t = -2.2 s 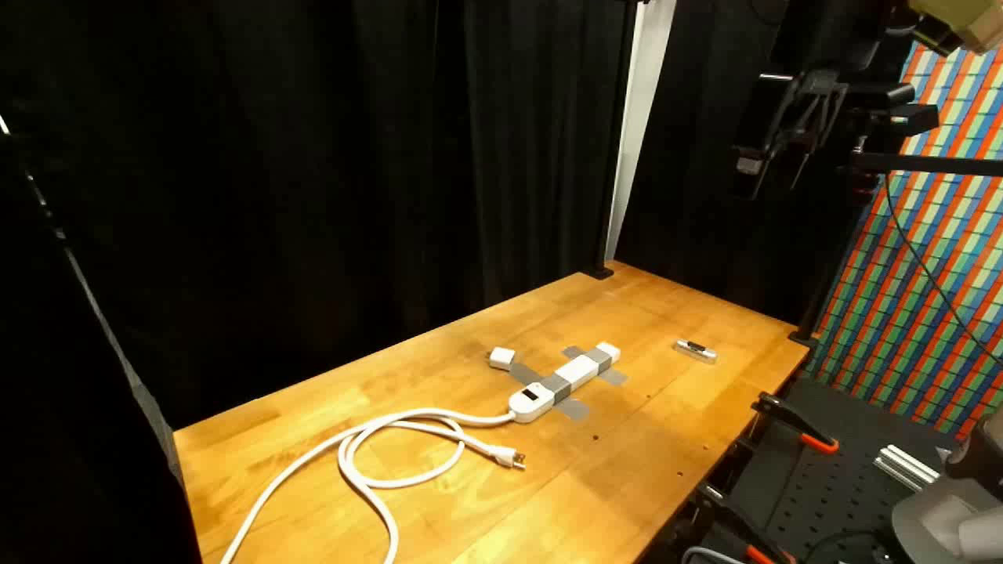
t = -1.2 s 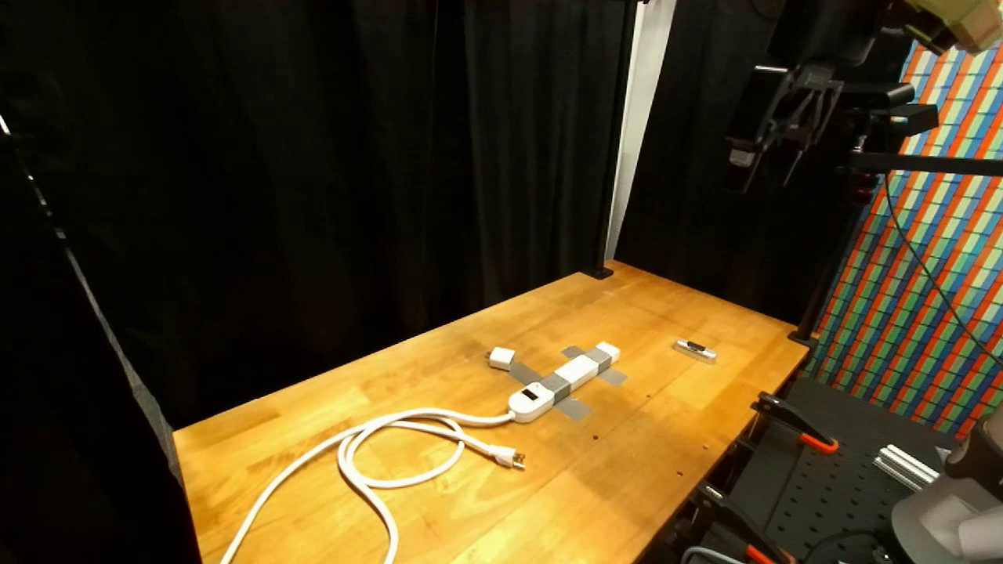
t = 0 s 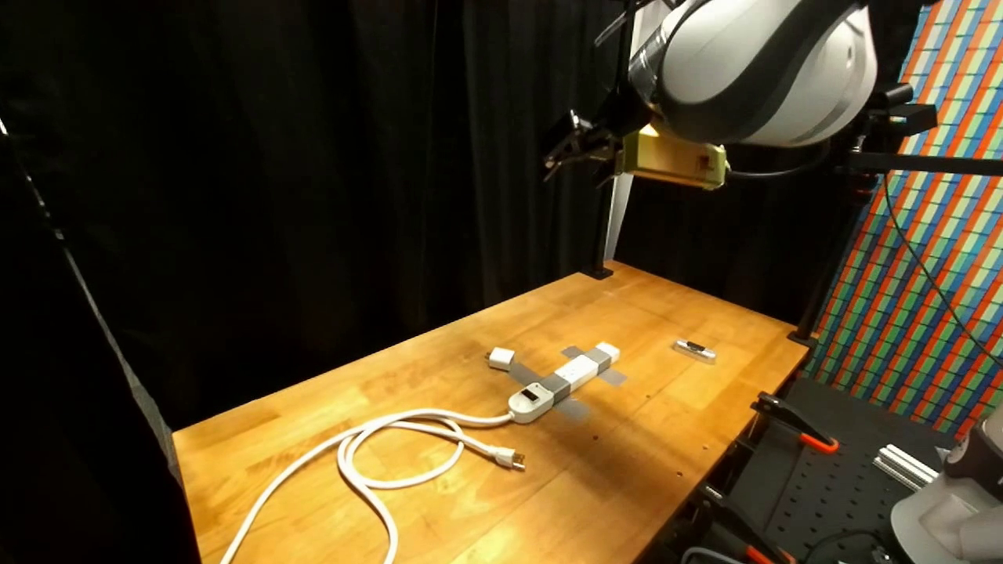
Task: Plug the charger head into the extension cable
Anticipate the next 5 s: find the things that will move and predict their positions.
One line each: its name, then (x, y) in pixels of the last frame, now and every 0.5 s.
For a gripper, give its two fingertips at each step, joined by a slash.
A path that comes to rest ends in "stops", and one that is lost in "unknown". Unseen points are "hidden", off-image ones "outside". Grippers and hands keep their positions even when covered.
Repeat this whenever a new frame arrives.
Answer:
gripper: (591, 183)/(543, 176) (636, 202)/(591, 199) (637, 223)/(590, 220) (612, 281)/(567, 285) (633, 309)/(588, 317) (649, 344)/(610, 360) (614, 364)/(590, 379) (560, 308)/(532, 321) (526, 260)/(493, 280) (541, 307)/(509, 328) (550, 337)/(521, 360)

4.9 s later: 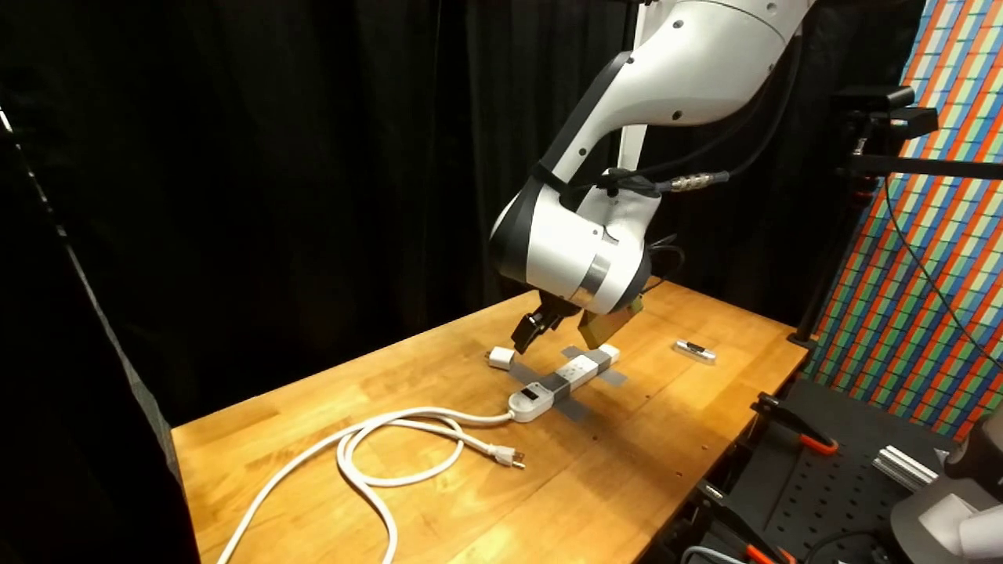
white charger head: (501, 359) (501, 359) (501, 359) (501, 359) (502, 359) (506, 363) (507, 363) (509, 358) (555, 315) (612, 311) (632, 340)
gripper: (547, 326)/(517, 349) (544, 354)/(521, 379) (510, 319)/(485, 344) (518, 336)/(497, 361) (505, 346)/(491, 364) (511, 356)/(501, 369) (519, 358)/(503, 375) (517, 357)/(506, 367) (561, 317)/(551, 328) (624, 302)/(611, 314) (641, 343)/(627, 355)

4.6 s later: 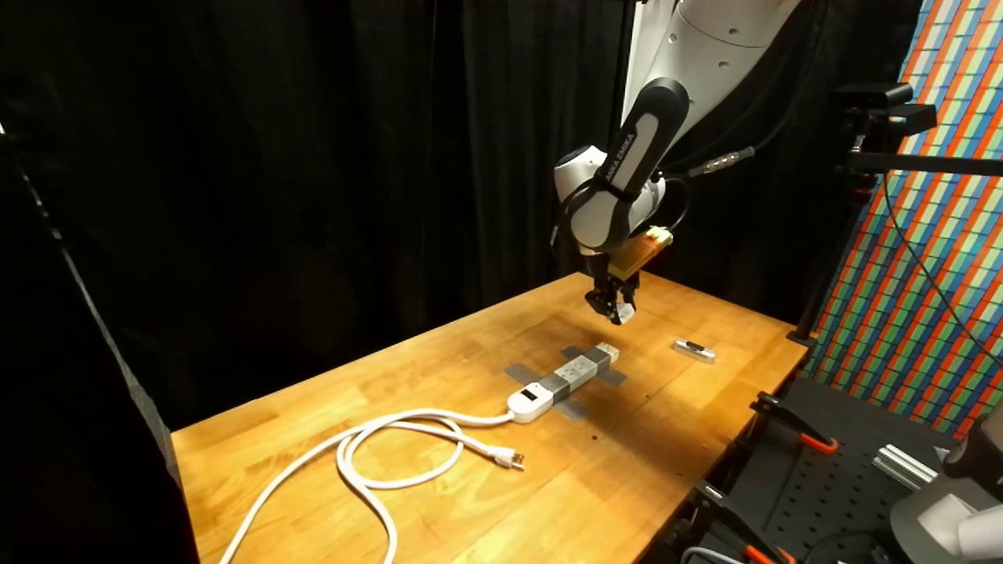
white charger head: (624, 313) (634, 347) (625, 357) (615, 364) (607, 364) (592, 358) (577, 346) (573, 326) (583, 336) stops
gripper: (631, 311)/(619, 323) (643, 347)/(629, 359) (645, 356)/(630, 367) (625, 364)/(610, 375) (618, 364)/(603, 375) (603, 355)/(588, 365) (584, 344)/(569, 353) (580, 321)/(565, 328) (596, 332)/(577, 337) (579, 343)/(564, 351) (594, 331)/(589, 341)

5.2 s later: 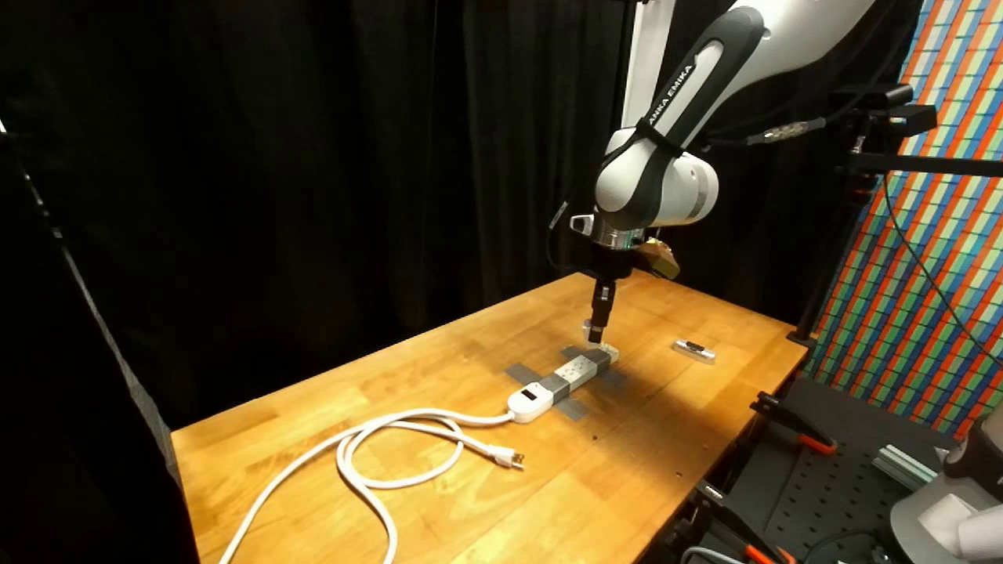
white charger head: (592, 332) (594, 337) (602, 341) (602, 341) (593, 351) (583, 349) stops
gripper: (595, 331)/(595, 341) (595, 335)/(596, 346) (602, 338)/(613, 347) (595, 336)/(613, 342) (589, 347)/(607, 353) (581, 351)/(600, 357) (567, 346)/(584, 354) stops

